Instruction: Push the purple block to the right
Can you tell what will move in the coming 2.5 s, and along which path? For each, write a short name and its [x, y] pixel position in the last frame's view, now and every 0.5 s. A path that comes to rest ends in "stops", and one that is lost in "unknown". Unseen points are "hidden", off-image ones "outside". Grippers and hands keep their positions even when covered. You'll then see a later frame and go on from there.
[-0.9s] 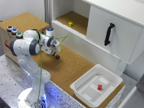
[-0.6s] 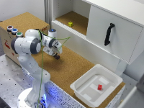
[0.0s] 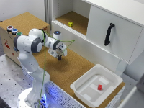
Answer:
purple block: [59, 58] [60, 59] [60, 59] [60, 59] [61, 59] [64, 59]

